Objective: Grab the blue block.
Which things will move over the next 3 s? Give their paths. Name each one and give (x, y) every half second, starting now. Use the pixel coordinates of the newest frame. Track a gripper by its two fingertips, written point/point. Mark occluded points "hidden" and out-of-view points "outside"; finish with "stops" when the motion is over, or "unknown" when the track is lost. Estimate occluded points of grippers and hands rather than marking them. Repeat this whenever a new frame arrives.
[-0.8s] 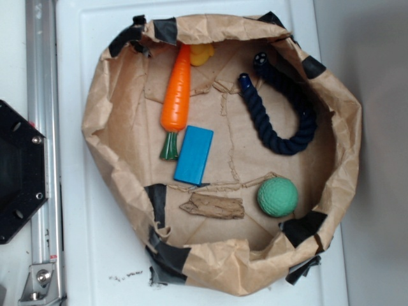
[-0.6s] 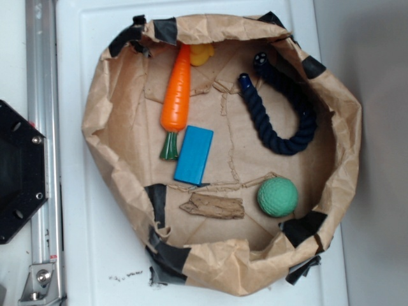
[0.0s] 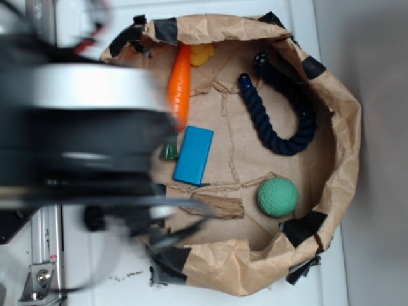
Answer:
orange toy carrot: (177, 102) (177, 102) (177, 102) (177, 102) (177, 102) (180, 93) (182, 85)
black robot gripper: (112, 131)/(102, 191) (209, 122)/(200, 185) (204, 122)/(194, 183) (199, 122)/(189, 182) (194, 121)/(183, 180) (193, 121)/(181, 179) (191, 121)/(179, 178)

